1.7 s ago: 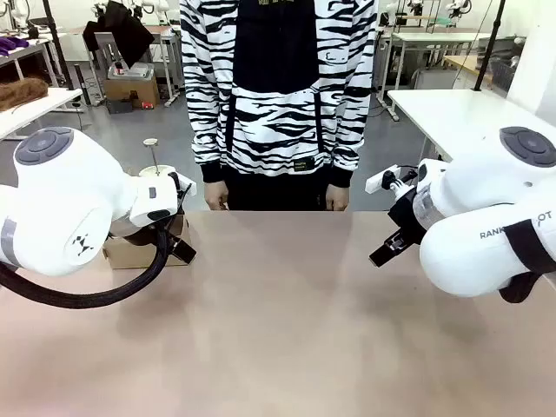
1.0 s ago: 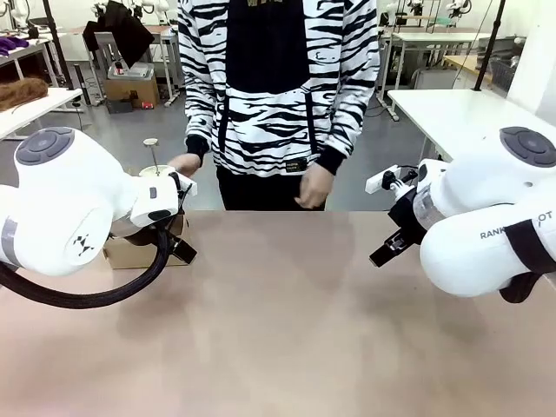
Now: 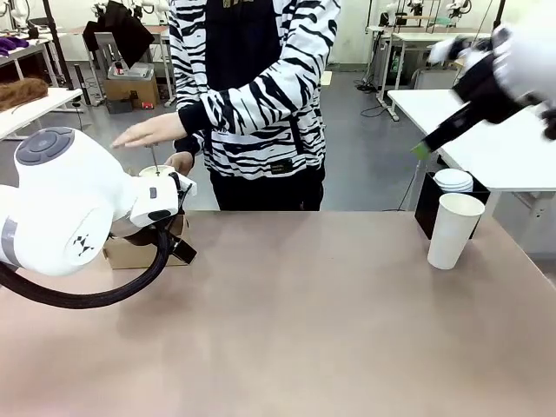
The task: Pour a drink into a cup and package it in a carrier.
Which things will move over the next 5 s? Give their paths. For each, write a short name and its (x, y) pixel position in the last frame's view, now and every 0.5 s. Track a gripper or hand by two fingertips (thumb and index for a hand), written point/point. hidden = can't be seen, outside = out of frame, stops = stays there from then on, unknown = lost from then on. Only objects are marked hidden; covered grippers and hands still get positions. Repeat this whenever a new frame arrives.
glass French press: (162, 201) (162, 201) (162, 201) (162, 201) (162, 201) (162, 201) (178, 160) (189, 138) (198, 124) (202, 116) (213, 108)
hand on the left: (167, 165)/(171, 179) (167, 165)/(172, 179) (167, 165)/(172, 179) (168, 167)/(173, 180) (169, 169)/(173, 181) (169, 167)/(173, 180) (176, 127)/(174, 140) (180, 107)/(177, 123) (183, 95)/(181, 113) (188, 87)/(184, 104) (199, 78)/(195, 94)
hand on the right: (130, 144)/(111, 145) (131, 152)/(113, 153) (134, 160)/(117, 161) (141, 169)/(125, 167) (145, 174)/(129, 172) (146, 174)/(131, 172) (163, 127)/(148, 126) (176, 103)/(162, 102) (186, 88)/(174, 86) (192, 78)/(180, 76) (206, 68)/(193, 65)
robot's right gripper: (441, 137)/(417, 151) (499, 134)/(487, 144) (496, 129)/(484, 141) (534, 157)/(533, 170) (510, 192)/(509, 208) (497, 202)/(495, 218) (484, 214)/(482, 229) (469, 220)/(468, 235) (463, 224)/(467, 241) (450, 226)/(456, 243) (437, 226)/(443, 243)

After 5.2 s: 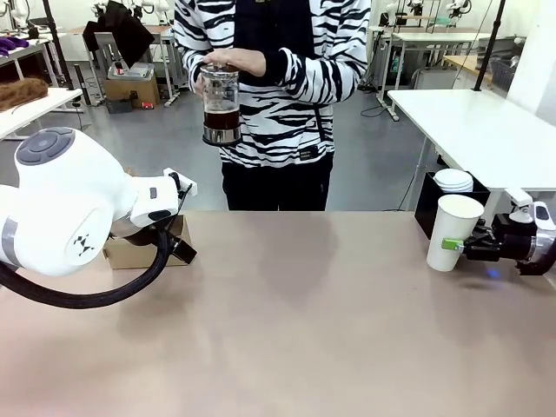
glass French press: (222, 105) (229, 105) (233, 109) (235, 112) (249, 120) (267, 130) (283, 142) (285, 154) stops
tall white paper cup: (453, 232) (451, 232) (454, 222) (391, 192) (361, 189) (340, 192) (323, 195) stops
hand on the left: (207, 74)/(203, 89) (216, 73)/(214, 89) (220, 77)/(216, 92) (223, 79)/(220, 94) (239, 88)/(235, 103) (257, 100)/(252, 114) (277, 113)/(271, 126) (291, 123)/(282, 134) (299, 126)/(290, 136) stops
hand on the right: (215, 63)/(203, 60) (223, 64)/(211, 61) (230, 67)/(217, 64) (239, 68)/(225, 65) (252, 75)/(247, 76) (265, 82)/(273, 89) (282, 93)/(301, 106) (293, 103)/(317, 125) (297, 106)/(322, 132) stops
robot's right gripper: (434, 226)/(440, 241) (433, 226)/(437, 239) (435, 217)/(439, 230) (376, 182)/(375, 192) (322, 190)/(315, 200) (315, 189)/(306, 201) stops

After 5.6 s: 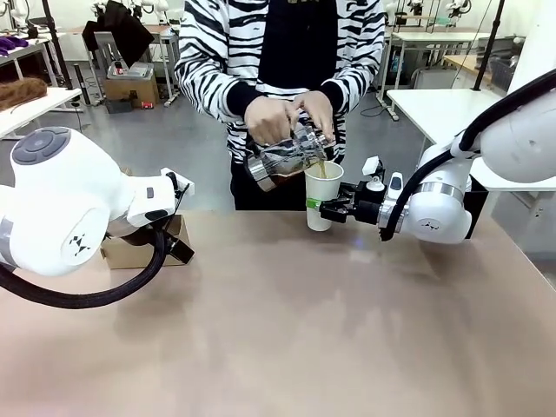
glass French press: (288, 158) (281, 152) (197, 169) (170, 191) (159, 200) stops
white plastic lid: hidden hidden hidden hidden hidden hidden hidden hidden (329, 159) (326, 168) (326, 172)
hand on the left: (295, 127)/(285, 138) (262, 128)/(261, 142) (201, 131)/(195, 144) (183, 153)/(178, 165) (167, 166)/(169, 176) (212, 199)/(207, 204) (264, 198)/(260, 203) (288, 206)/(289, 214) (306, 218)/(312, 230) stops
hand on the right: (294, 106)/(319, 129) (260, 99)/(275, 109) (199, 127)/(184, 129) (175, 151)/(159, 152) (230, 169)/(230, 177) (326, 171)/(334, 180) (423, 170)/(437, 181) (387, 166)/(403, 177) (318, 162)/(334, 173) (308, 159)/(313, 177) (305, 162)/(308, 181)

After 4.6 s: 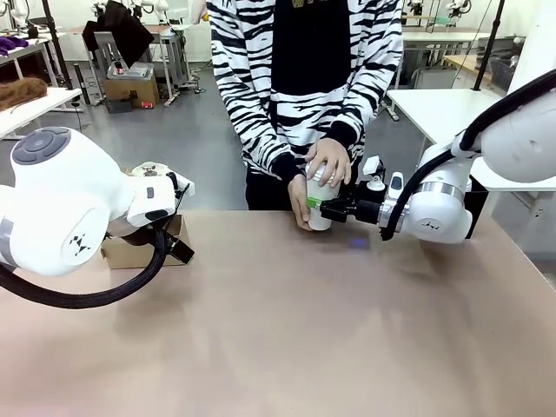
glass French press: (159, 200) (159, 200) (159, 200) (159, 200) (159, 200) (207, 189) (318, 171) (384, 156) (408, 123) (434, 96) (455, 91)
tall white paper cup: (322, 195) (323, 196) (323, 196) (323, 196) (323, 195) (334, 152) (366, 84) (376, 74) stops
white plastic lid: (325, 170) (326, 172) (326, 172) (326, 171) (326, 170) (337, 118) (373, 37) (383, 22) (383, 25) stops
hand on the left: (307, 218)/(313, 230) (308, 219)/(313, 231) (242, 196)/(247, 207) (176, 172)/(181, 183) (158, 166)/(166, 176) (205, 159)/(209, 171) (308, 153)/(302, 167) (368, 142)/(365, 154) (391, 112)/(389, 122) (408, 87)/(408, 97) outside
hand on the right: (306, 159)/(308, 178) (305, 163)/(308, 182) (316, 174)/(319, 187) (326, 184)/(331, 193) (328, 186)/(334, 195) (338, 183)/(342, 192) (343, 169)/(347, 175) outside outside outside outside
robot's left gripper: (190, 260)/(161, 241) (190, 260)/(161, 241) (190, 260)/(161, 241) (190, 260)/(161, 241) (190, 260)/(161, 241) (190, 260)/(161, 241) (190, 260)/(161, 241) (190, 260)/(161, 241) (190, 260)/(161, 241) (188, 255)/(158, 236) (166, 212)/(127, 197)
robot's right gripper: (316, 189)/(307, 201) (317, 190)/(308, 202) (316, 190)/(307, 203) (316, 190)/(307, 203) (316, 190)/(307, 202) (322, 144)/(314, 154) (359, 74)/(349, 82) stops

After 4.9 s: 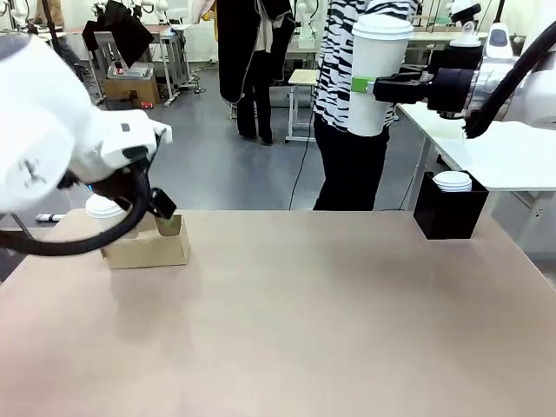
cardboard cup carrier: (143, 234) (143, 234) (143, 234) (143, 234) (143, 234) (143, 234) (144, 234) (146, 234) (162, 221) (201, 231) (237, 262)
shorter white lidded cup: (116, 222) (116, 222) (116, 222) (116, 222) (116, 222) (116, 222) (117, 222) (118, 221) (131, 208) (169, 217) (207, 249)
hand on the left: outside outside outside outside outside outside outside (295, 124)/(292, 131) (256, 130)/(252, 136) (245, 135)/(243, 142) (241, 146)/(239, 152)
hand on the right: outside outside outside outside outside outside outside outside (328, 128)/(330, 134) (322, 134)/(324, 140) (323, 144)/(326, 150)
robot's left gripper: (171, 222)/(134, 206) (144, 169)/(99, 158) (147, 161)/(104, 157) (152, 175)/(111, 172) (144, 178)/(123, 176) (143, 183)/(126, 183) (134, 185)/(133, 185) (135, 183)/(134, 183) (142, 152)/(141, 152) (205, 170)/(204, 170) (251, 210)/(250, 210)

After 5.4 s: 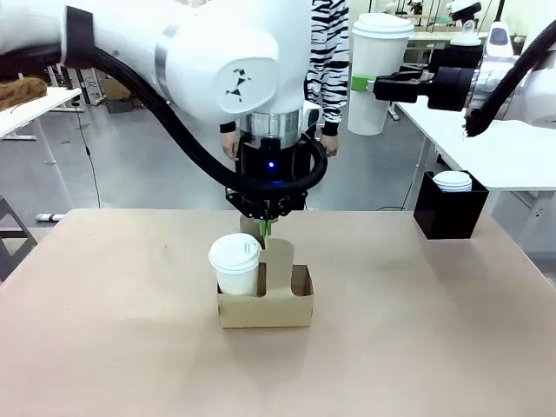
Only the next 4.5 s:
tall white paper cup: (376, 76) (376, 76) (376, 76) (361, 111) (344, 150) (333, 169) (319, 189) (307, 212) (302, 232) (300, 251)
white plastic lid: (383, 25) (383, 25) (383, 25) (366, 63) (347, 106) (337, 127) (323, 147) (311, 173) (304, 194) (301, 215)
hand on the left: (238, 154)/(236, 161) (218, 171)/(215, 178) (219, 178)/(216, 184) (242, 186)/(239, 192) (248, 196)/(245, 202) (242, 208)/(237, 215) (240, 209)/(235, 216) (251, 207)/(244, 214) (259, 206)/(252, 213) (259, 206)/(252, 213)
hand on the right: (324, 151)/(328, 157) (301, 162)/(303, 168) (313, 170)/(314, 177) (340, 185)/(342, 192) (349, 191)/(351, 199) (343, 185)/(344, 194) (329, 156)/(328, 167) outside outside outside
robot's left gripper: (269, 230)/(268, 230) (275, 232)/(274, 232) (295, 228)/(254, 228) (282, 208)/(232, 203) (193, 169)/(146, 155) (180, 173)/(136, 156) (144, 190)/(114, 169) (83, 223)/(85, 194) (79, 228)/(85, 198) (79, 228)/(85, 198)
robot's right gripper: (363, 75)/(353, 82) (363, 75)/(353, 82) (363, 75)/(353, 82) (353, 100)/(345, 108) (322, 152)/(325, 162) (318, 160)/(323, 171) (298, 184)/(316, 198) (284, 208)/(302, 225) (278, 229)/(298, 246) (276, 244)/(295, 261)

